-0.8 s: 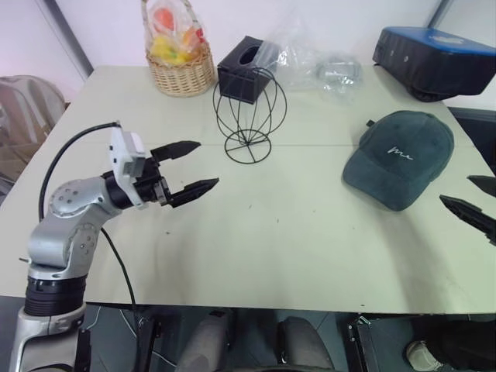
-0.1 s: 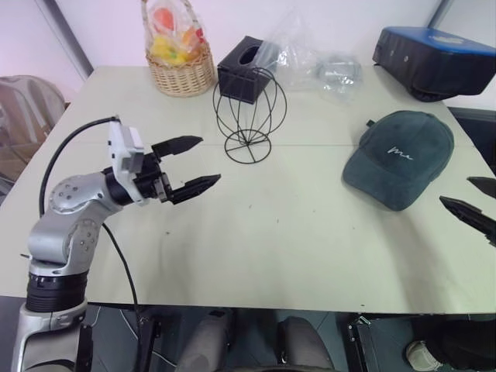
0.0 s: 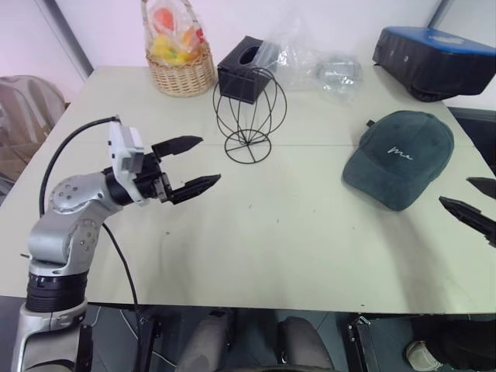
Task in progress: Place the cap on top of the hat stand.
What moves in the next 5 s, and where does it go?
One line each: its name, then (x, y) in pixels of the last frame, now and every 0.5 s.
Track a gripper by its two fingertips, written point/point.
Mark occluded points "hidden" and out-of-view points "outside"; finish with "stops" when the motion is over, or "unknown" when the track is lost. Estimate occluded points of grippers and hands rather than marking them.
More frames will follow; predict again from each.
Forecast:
dark teal baseball cap: (399, 159) (399, 159) (399, 159) (399, 159) (399, 159) (399, 159) (399, 159) (399, 159) (396, 157) (392, 155) (388, 153)
left gripper: (203, 139)/(221, 176) (207, 141)/(224, 178) (212, 141)/(229, 177) (216, 142)/(232, 179) (219, 143)/(236, 180) (218, 143)/(234, 181) (216, 143)/(234, 181) stops
right gripper: (466, 179)/(439, 198) (453, 175)/(424, 198) (430, 177)/(400, 202) (412, 184)/(384, 206) (395, 192)/(368, 211) (396, 193)/(370, 211) (406, 191)/(380, 209) (413, 188)/(388, 208) (411, 186)/(387, 204) (405, 187)/(389, 200) (396, 190)/(391, 195)

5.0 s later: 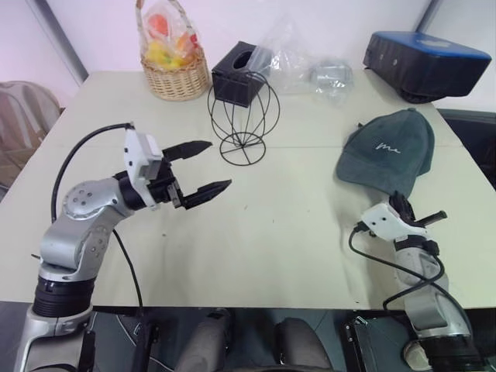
dark teal baseball cap: (388, 153) (386, 96) (384, 40) (312, 23) (257, 24) (234, 55) (231, 83) (230, 91) (229, 98) (223, 113) (226, 117)
left gripper: (212, 143)/(232, 181) (205, 142)/(225, 177) (198, 140)/(218, 173) (176, 132)/(199, 163) (151, 132)/(176, 160) (141, 132)/(167, 159) (140, 132)/(166, 159) stops
right gripper: (396, 190)/(391, 195) (404, 145)/(399, 150) (412, 99)/(406, 106) (350, 81)/(345, 89) (295, 76)/(292, 85) (269, 100)/(266, 108) (261, 124)/(258, 130) (256, 132)/(253, 138) (250, 139)/(248, 146) (244, 151)/(243, 157) (253, 142)/(231, 167)

